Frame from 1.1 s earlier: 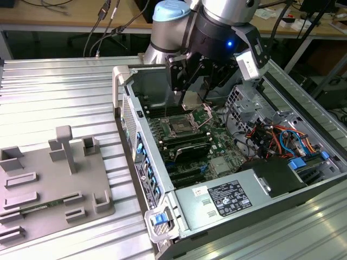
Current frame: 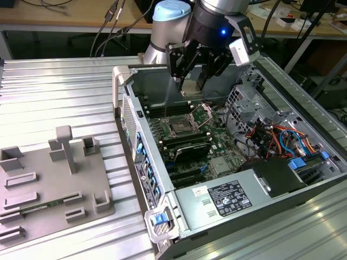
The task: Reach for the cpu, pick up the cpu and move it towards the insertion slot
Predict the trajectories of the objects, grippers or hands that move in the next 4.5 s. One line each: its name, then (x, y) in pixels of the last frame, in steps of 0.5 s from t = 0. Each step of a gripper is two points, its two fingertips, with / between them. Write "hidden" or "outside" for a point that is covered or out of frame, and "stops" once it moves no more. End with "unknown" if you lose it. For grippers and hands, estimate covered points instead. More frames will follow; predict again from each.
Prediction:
square silver CPU: (190, 87) (192, 86) (193, 85) (195, 84) (196, 83) (197, 80) (200, 75) (200, 72) (197, 69) (194, 67)
gripper: (198, 89)/(179, 90) (197, 86)/(179, 87) (200, 86)/(182, 86) (202, 85)/(184, 85) (203, 83)/(185, 83) (204, 80)/(186, 80) (208, 75)/(189, 75) (208, 73)/(190, 74) (205, 70)/(187, 71) (202, 68)/(185, 69)

